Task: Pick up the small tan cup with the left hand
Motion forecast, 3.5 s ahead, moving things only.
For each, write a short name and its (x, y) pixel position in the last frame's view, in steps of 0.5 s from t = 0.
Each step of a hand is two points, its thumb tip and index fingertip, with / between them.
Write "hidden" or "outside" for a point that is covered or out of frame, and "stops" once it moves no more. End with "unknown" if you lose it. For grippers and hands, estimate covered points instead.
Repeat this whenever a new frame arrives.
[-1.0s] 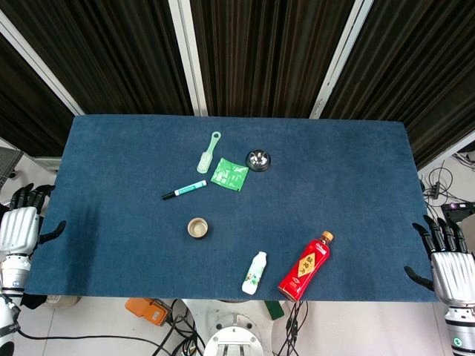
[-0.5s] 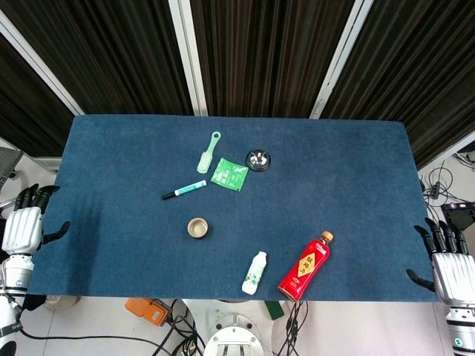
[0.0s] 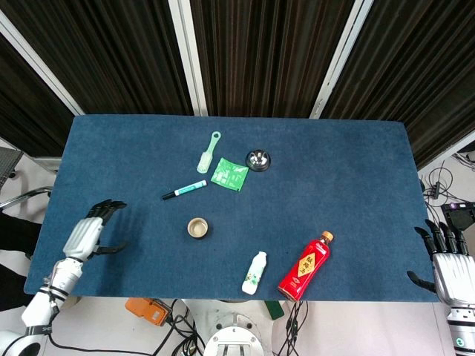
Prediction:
small tan cup: (197, 228) (197, 228) (197, 228) (197, 228) (200, 231) (201, 233) (191, 219) (179, 199)
left robot hand: (125, 244)/(126, 205) (181, 248)/(188, 209) (195, 245)/(203, 209) (194, 244)/(201, 212) (198, 248)/(206, 221) (200, 247)/(208, 223) (190, 233)/(197, 208) (177, 215)/(185, 186)

